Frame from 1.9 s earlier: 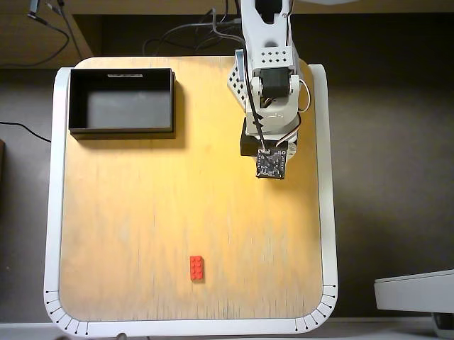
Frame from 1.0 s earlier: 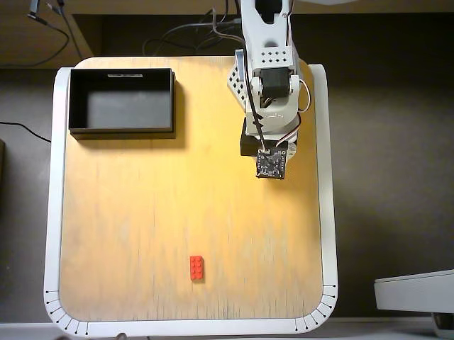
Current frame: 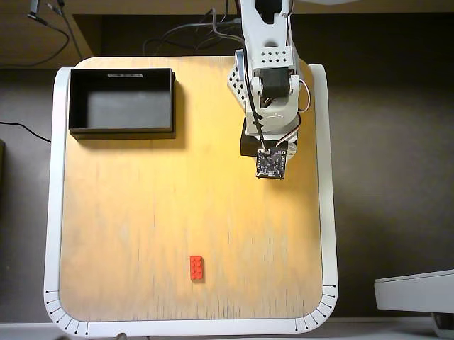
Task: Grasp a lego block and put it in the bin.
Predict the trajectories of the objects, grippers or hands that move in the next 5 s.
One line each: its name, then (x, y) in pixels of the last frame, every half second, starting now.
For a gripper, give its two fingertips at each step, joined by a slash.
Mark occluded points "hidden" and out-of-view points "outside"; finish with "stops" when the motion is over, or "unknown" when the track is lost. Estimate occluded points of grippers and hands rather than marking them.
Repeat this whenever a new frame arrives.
gripper: (288, 252)/(288, 252) (289, 252)/(288, 252) (289, 253)/(289, 253) (258, 266)/(258, 266) (187, 303)/(187, 302) outside/(151, 338) outside outside outside outside outside

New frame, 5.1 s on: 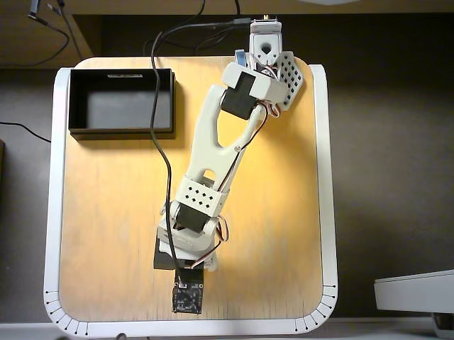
red lego block: hidden hidden hidden hidden (121, 169) (87, 97) (85, 69) (101, 75) (115, 91) (116, 93) (117, 96)

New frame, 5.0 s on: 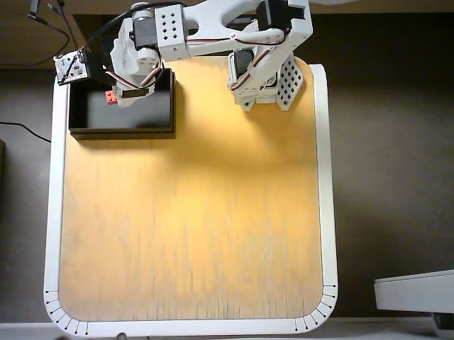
gripper: outside outside outside (86, 166)/(77, 172) (257, 161)/(249, 170) (282, 211)/(282, 211) (282, 244)/(282, 244) (273, 254)/(273, 254) (276, 252)/(276, 252) (279, 252)/(279, 252) (279, 252)/(279, 252)

